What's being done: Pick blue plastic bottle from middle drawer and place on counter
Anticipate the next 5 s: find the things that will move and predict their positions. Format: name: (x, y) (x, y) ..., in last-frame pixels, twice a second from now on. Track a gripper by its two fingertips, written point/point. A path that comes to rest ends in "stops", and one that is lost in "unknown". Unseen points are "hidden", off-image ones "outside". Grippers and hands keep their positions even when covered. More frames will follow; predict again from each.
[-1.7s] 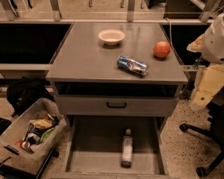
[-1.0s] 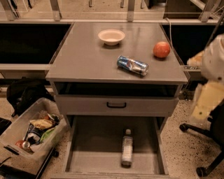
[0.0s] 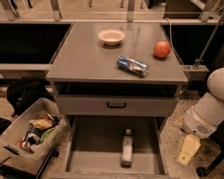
robot gripper with yellow fingers: (181, 164)/(174, 124) (169, 166)/(162, 131) (160, 168)/(156, 131) (154, 168)/(153, 128) (154, 167)/(153, 126) (151, 167)/(154, 125) (148, 167)/(155, 123) (143, 160)/(155, 118) (138, 154)/(152, 114) (133, 153)/(147, 115) (126, 159)/(139, 127)

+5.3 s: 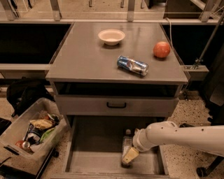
robot gripper with yellow fingers: (124, 162)/(137, 130) (123, 163)/(135, 133) (121, 162)/(136, 134) (121, 160)/(140, 137) (122, 162)/(142, 141) (121, 163)/(141, 142) (119, 163)/(138, 142) (115, 160)/(134, 140) (114, 160)/(133, 141) (114, 160)/(132, 142) (116, 158)/(131, 145)

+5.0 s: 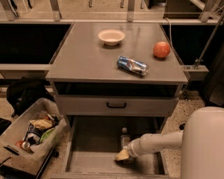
clear plastic bottle with blue label: (127, 146) (124, 142) (125, 143) (127, 143) (127, 143) (133, 143) (134, 143) (136, 131) (137, 110) (142, 95) (144, 85)
robot gripper with yellow fingers: (116, 158)/(131, 145) (121, 152)/(132, 144) (123, 152)/(133, 144) (125, 152)/(135, 143) (126, 155)/(137, 142) (132, 157)/(143, 143) (133, 157)/(144, 142) (133, 145)/(146, 130) (133, 126)/(148, 107) (136, 114)/(155, 93) (137, 104)/(158, 83)

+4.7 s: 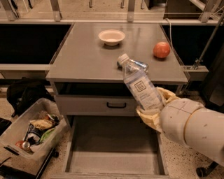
clear plastic bottle with blue label: (144, 91) (144, 83) (144, 75) (145, 67) (166, 48) (178, 38) (176, 32) (164, 29) (149, 28) (140, 31) (137, 33)
robot gripper with yellow fingers: (137, 109)/(157, 88) (137, 102)/(158, 81) (138, 94)/(159, 73) (138, 87)/(160, 67) (157, 70)/(179, 52) (168, 56)/(188, 44) (166, 49)/(184, 38) (157, 46)/(173, 35) (144, 43)/(158, 32) (137, 46)/(150, 34) (134, 47)/(147, 35)

